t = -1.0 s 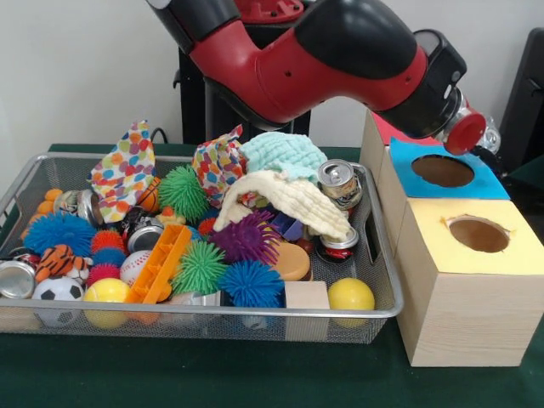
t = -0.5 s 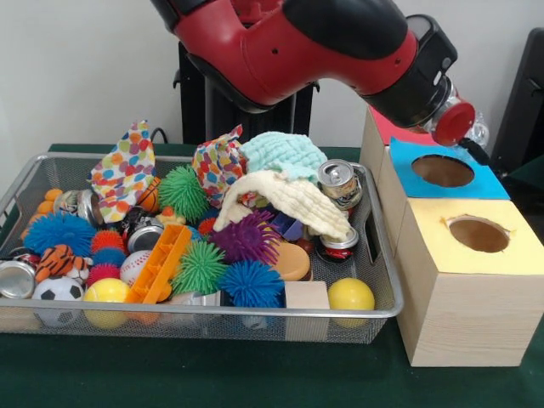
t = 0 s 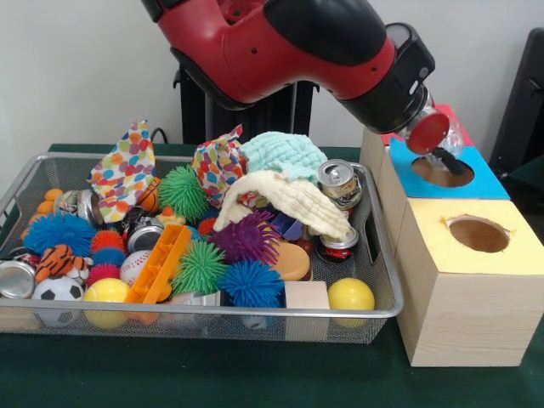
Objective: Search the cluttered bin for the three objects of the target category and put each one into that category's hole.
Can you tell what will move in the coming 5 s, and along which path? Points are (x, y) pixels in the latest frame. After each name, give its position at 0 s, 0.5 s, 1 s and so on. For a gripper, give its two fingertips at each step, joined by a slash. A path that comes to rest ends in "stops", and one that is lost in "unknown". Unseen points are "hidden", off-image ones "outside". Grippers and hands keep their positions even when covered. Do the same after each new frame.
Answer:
clear crumpled plastic bottle: (445, 141) (436, 150) (437, 151) (438, 154) (436, 158) hidden hidden hidden hidden hidden hidden
gripper: (452, 167)/(433, 153) (440, 172)/(422, 158) (441, 173)/(422, 159) (441, 173)/(421, 158) (438, 174)/(418, 159) (431, 173)/(410, 157) (434, 150)/(411, 133) (423, 141)/(408, 131) (389, 149)/(389, 149) (372, 164)/(372, 164) (345, 186)/(345, 186)

